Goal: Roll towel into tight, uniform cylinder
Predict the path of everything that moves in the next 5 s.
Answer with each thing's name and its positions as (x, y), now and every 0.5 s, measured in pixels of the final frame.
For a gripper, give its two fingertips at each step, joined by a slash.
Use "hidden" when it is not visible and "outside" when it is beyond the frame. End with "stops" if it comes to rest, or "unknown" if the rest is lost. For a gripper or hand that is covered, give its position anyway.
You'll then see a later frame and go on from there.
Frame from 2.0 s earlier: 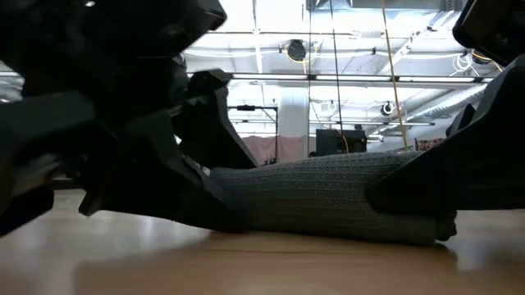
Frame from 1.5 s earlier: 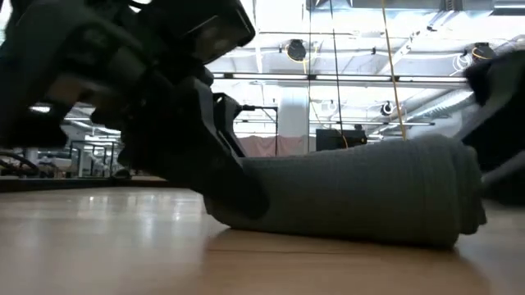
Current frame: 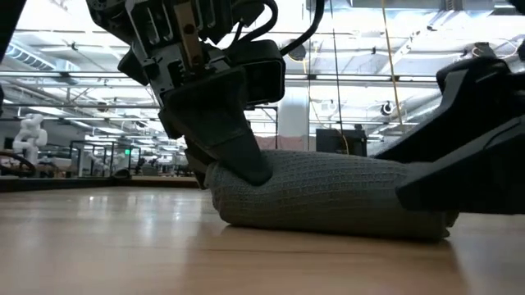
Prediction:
grey waffle-weave towel: (332, 194) (327, 189) (328, 189) (330, 190) (330, 184) (327, 182) (327, 182) (343, 188) (362, 183) (348, 185) (333, 186)
robot's left gripper: (261, 196)/(260, 186) (260, 176)/(247, 148) (243, 135)/(227, 148) (263, 148)/(241, 182) (276, 130)/(258, 169) (262, 120)/(235, 158) (275, 134)/(251, 163) (284, 183)/(263, 213) (282, 200)/(273, 204) (254, 194)/(243, 191) (248, 207)/(241, 203)
robot's right gripper: (400, 209)/(378, 178) (410, 256)/(389, 218) (417, 268)/(393, 224) (418, 269)/(393, 225) (419, 271)/(393, 226) (420, 273)/(394, 228) (421, 275)/(394, 229) (425, 281)/(396, 233) (455, 224)/(406, 178) outside/(479, 181) (429, 233)/(420, 218)

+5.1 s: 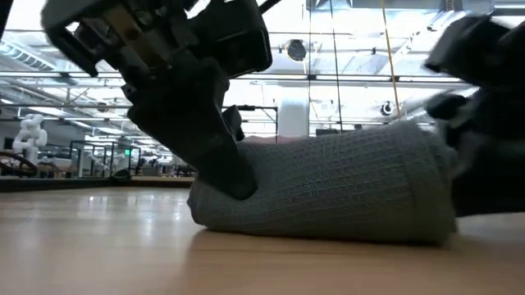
grey waffle-weave towel: (330, 186) (320, 184) (325, 184) (324, 186) (323, 188) (323, 189) (330, 185) (337, 181) (338, 181) (338, 182) (349, 181)
robot's left gripper: (244, 213)/(239, 210) (253, 212)/(256, 208) (258, 208)/(262, 201) (263, 206)/(267, 198) (261, 207)/(264, 200) (260, 208)/(264, 200) (269, 199)/(274, 188) (263, 111)/(257, 83) (267, 113)/(259, 131) (283, 162)/(281, 184) (293, 183)/(291, 184)
robot's right gripper: (404, 226)/(399, 216) (423, 208)/(414, 198) (512, 147)/(457, 132) (386, 193)/(365, 160) (397, 116)/(369, 102) (349, 199)/(340, 178) (357, 220)/(351, 201) (369, 251)/(365, 228) (372, 258)/(366, 234) (374, 263)/(367, 237) (392, 236)/(370, 203)

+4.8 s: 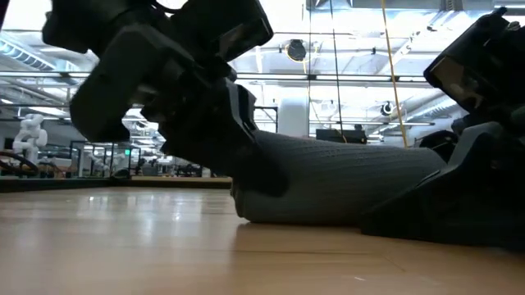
grey waffle-weave towel: (340, 181) (363, 181) (372, 184) (369, 187) (371, 184) (376, 181) (387, 178) (386, 177) (395, 182) (399, 185) (391, 186)
robot's left gripper: (287, 180)/(284, 187) (294, 186)/(293, 183) (301, 196)/(302, 192) (303, 198)/(305, 193) (272, 169)/(261, 159) (308, 84)/(314, 71) (315, 159)/(331, 183) (326, 157)/(331, 162) (324, 189)/(327, 190) (323, 192)/(329, 191) (300, 194)/(305, 195)
robot's right gripper: (377, 256)/(367, 228) (459, 161)/(411, 140) (436, 123)/(398, 112) (374, 190)/(364, 174) (382, 216)/(375, 198) (388, 225)/(377, 205) (391, 240)/(379, 219) (390, 239)/(378, 218) (427, 144)/(391, 131) (403, 148)/(381, 142) (391, 189)/(377, 179)

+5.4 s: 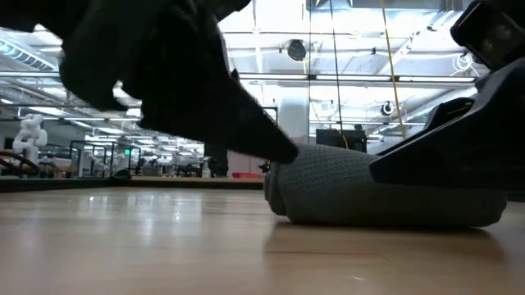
grey waffle-weave towel: (384, 188) (381, 189) (398, 183) (395, 181) (392, 179) (276, 179) (264, 175) (273, 177) (277, 179) (281, 179) (285, 179)
robot's left gripper: (285, 144)/(296, 155) (308, 158)/(320, 207) (325, 191)/(328, 225) (325, 190)/(325, 198) (319, 196)/(318, 206) (224, 183)/(221, 192) (221, 179)/(222, 184) (225, 196)/(226, 201) (229, 196)/(229, 201) (231, 194)/(233, 199) (188, 147)/(178, 175)
robot's right gripper: (371, 186)/(365, 178) (367, 185)/(364, 180) (371, 190)/(365, 182) (446, 89)/(402, 102) (453, 165)/(449, 168) (338, 152)/(339, 151) (342, 122)/(340, 127) (308, 136)/(316, 140) (295, 132)/(309, 134) (291, 171)/(301, 179) (302, 184)/(310, 193)

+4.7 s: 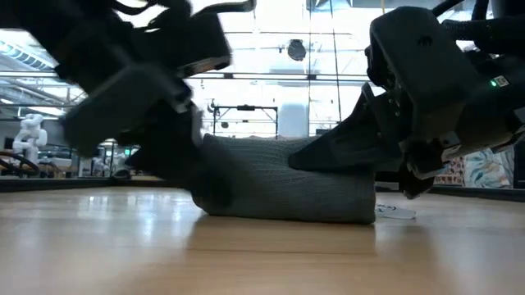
grey waffle-weave towel: (284, 179) (285, 179) (284, 179) (284, 183) (284, 182) (301, 182) (304, 185) (299, 184) (300, 186) (300, 188) (308, 184)
robot's left gripper: (224, 192)/(224, 203) (206, 122)/(193, 156) (248, 135)/(234, 194) (247, 186)/(236, 211) (239, 179)/(229, 190) (261, 178)/(250, 183) (269, 177)/(260, 178) (256, 119)/(236, 117) (259, 110)/(222, 139) (263, 149)/(231, 187) (260, 180)/(240, 197)
robot's right gripper: (301, 181)/(306, 185) (303, 186)/(310, 195) (300, 182)/(308, 194) (300, 182)/(307, 194) (337, 107)/(324, 130) (315, 104)/(318, 96) (324, 204)/(343, 192) (332, 219)/(347, 215) (332, 227)/(349, 225) (331, 227)/(348, 225) (346, 214)/(353, 202)

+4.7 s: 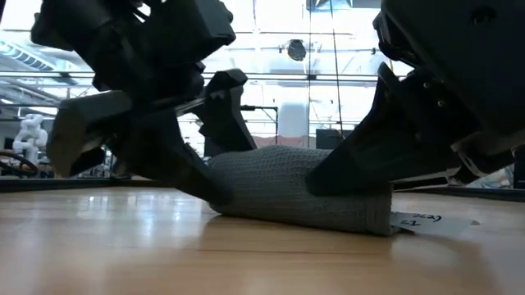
grey waffle-weave towel: (300, 189) (313, 181) (320, 179) (319, 183) (316, 183) (312, 183) (320, 181) (324, 182) (323, 185) (320, 186) (316, 186)
robot's left gripper: (262, 168)/(228, 202) (257, 185)/(247, 193) (245, 187)/(233, 186) (244, 189)/(233, 186) (256, 102)/(239, 89) (298, 122)/(281, 117) (295, 164)/(293, 164) (303, 165)/(303, 165) (303, 165)/(302, 164) (289, 181)/(288, 181) (290, 183)/(290, 183)
robot's right gripper: (332, 229)/(347, 224) (383, 168)/(368, 153) (366, 116)/(364, 119) (346, 193)/(356, 197) (353, 206)/(359, 208) (351, 212)/(356, 211) (359, 208)/(362, 202) (387, 27)/(385, 65) (344, 129)/(345, 130) (339, 183)/(339, 183) (325, 100)/(325, 100)

